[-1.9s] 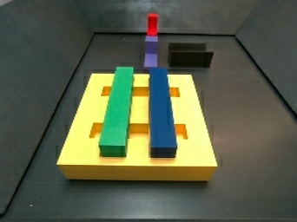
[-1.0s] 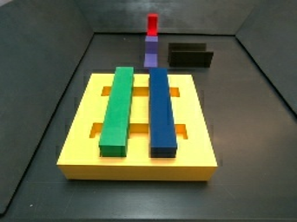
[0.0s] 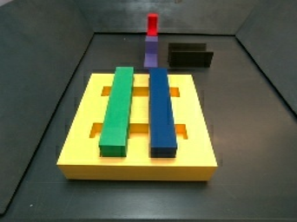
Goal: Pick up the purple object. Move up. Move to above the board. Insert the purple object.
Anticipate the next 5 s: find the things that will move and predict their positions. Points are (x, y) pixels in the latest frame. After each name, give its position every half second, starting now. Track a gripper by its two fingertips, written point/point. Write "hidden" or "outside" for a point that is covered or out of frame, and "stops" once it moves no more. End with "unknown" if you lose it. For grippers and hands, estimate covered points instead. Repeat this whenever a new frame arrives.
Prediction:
purple three-legged block: (151, 57) (151, 57) (151, 57) (151, 57) (151, 57) (151, 57) (151, 57) (150, 56) (150, 54) (150, 48) (149, 30)
robot gripper: (178, 3)/(176, 0) (175, 10)/(173, 5) (168, 22)/(167, 15) (160, 36)/(160, 28) (155, 48)/(155, 38) (153, 55)/(153, 45) (151, 57)/(152, 50) (150, 53)/(150, 49) (150, 50)/(150, 47) (150, 43)/(150, 40) (148, 31)/(148, 27)

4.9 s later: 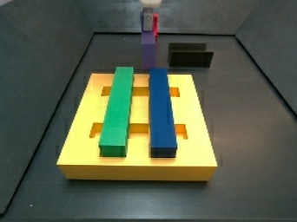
purple three-legged block: (148, 37) (150, 1) (151, 0) (155, 0) (152, 0) (148, 0) (142, 0) (144, 13) (151, 51) (145, 77) (138, 89)
robot gripper: (148, 31)/(148, 27) outside outside outside outside outside outside (162, 6)/(128, 6) (167, 39)/(133, 39) (161, 69)/(129, 69) (152, 82)/(122, 82)

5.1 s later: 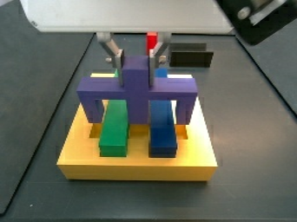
purple three-legged block: (137, 92) (134, 102) (136, 104) (138, 105) (139, 107) (138, 109) (139, 109) (139, 108) (139, 109) (135, 107) (138, 114)
robot gripper: (151, 85)/(122, 85) (148, 98)/(119, 96) (150, 99)/(121, 98) (152, 100)/(124, 99) (153, 103)/(125, 102) (153, 105)/(124, 104) (153, 104)/(124, 103) (154, 103)/(125, 102) (153, 104)/(124, 104) (149, 101)/(121, 101) (152, 109)/(124, 108)

